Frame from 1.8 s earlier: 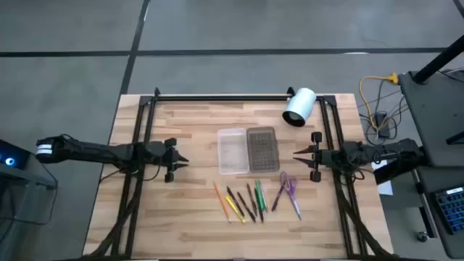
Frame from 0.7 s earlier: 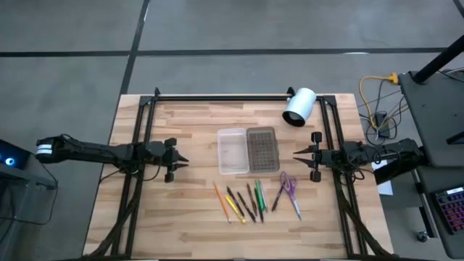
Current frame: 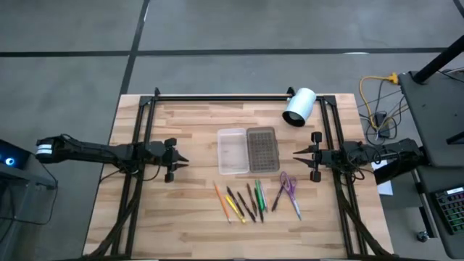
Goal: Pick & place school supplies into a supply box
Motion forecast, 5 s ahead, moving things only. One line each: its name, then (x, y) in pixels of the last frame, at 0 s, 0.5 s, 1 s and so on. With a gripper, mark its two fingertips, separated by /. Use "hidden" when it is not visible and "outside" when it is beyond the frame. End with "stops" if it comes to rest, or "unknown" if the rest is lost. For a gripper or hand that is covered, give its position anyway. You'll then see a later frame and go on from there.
robot's right gripper: (293, 157)/(293, 154) (293, 157)/(293, 154) (293, 157)/(293, 154) (296, 151)/(296, 148) (308, 142)/(308, 139) (315, 138)/(315, 135) (315, 139)/(314, 136) (293, 144)/(293, 140) (280, 158)/(280, 155) (285, 165)/(286, 163) (287, 172)/(288, 169)

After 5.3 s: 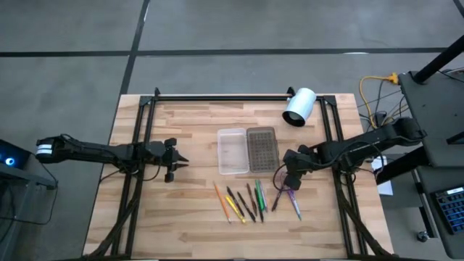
purple scissors: (291, 193) (290, 193) (289, 194) (289, 194) (295, 192) (298, 186) (279, 173) (255, 158) (244, 153) (232, 149) (226, 148)
robot's right gripper: (286, 173)/(288, 169) (287, 177)/(289, 171) (284, 177)/(286, 172) (281, 178)/(283, 173) (283, 179)/(284, 175) (285, 176)/(285, 175) (261, 167)/(261, 167) (233, 143)/(233, 142) (217, 136)/(217, 135) stops

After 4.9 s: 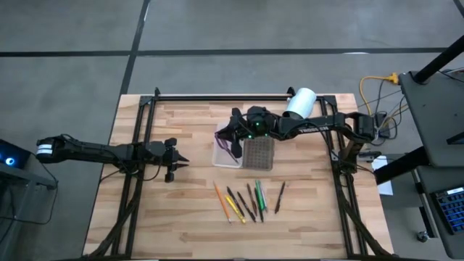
purple scissors: (226, 147) (226, 151) (225, 146) (228, 145) (230, 144) (231, 143) (231, 145) (232, 147) (235, 147) stops
robot's right gripper: (215, 135)/(215, 135) (216, 138)/(216, 138) (216, 132)/(217, 132) (220, 130)/(220, 129) (223, 125)/(224, 124) (224, 125)/(224, 125) (221, 130)/(222, 129) (221, 132)/(221, 132) (223, 132)/(223, 131) (226, 134)/(226, 133) (226, 137)/(226, 136)

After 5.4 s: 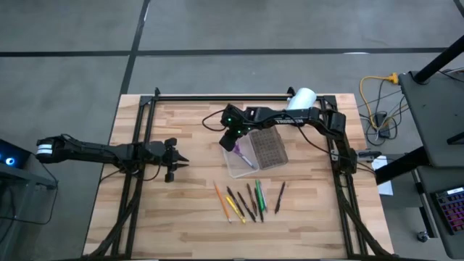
robot's right gripper: (225, 137)/(226, 136) (226, 139)/(228, 136) (227, 142)/(228, 140) (228, 137)/(229, 135) (229, 127)/(231, 125) (228, 130)/(230, 129) (230, 141)/(230, 139) (233, 152)/(234, 150) (235, 166)/(236, 164) (236, 180)/(238, 179) (250, 189)/(253, 189)

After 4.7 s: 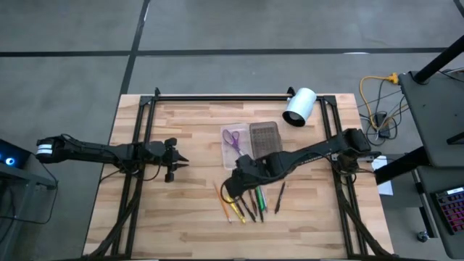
robot's right gripper: (238, 185)/(240, 184) (256, 192)/(258, 191) (272, 193)/(275, 193) (280, 200)/(283, 201) (285, 195)/(287, 195) (283, 193)/(286, 194) stops

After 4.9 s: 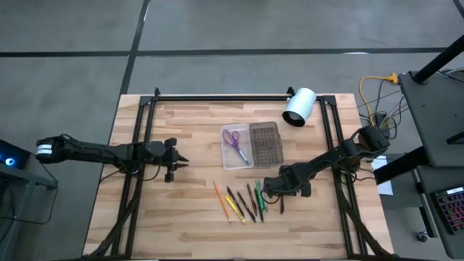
black pen: (282, 199) (277, 194) (256, 175) (245, 155) (244, 146) (243, 145) (243, 149) stops
robot's right gripper: (281, 192)/(283, 192) (273, 187)/(274, 187) (251, 168)/(251, 168) (243, 150)/(243, 149) (241, 139)/(242, 139) (242, 138)/(242, 138) (241, 139)/(243, 138) (240, 144)/(241, 144) (234, 154)/(236, 153) (231, 172)/(233, 171) (231, 184)/(233, 182)

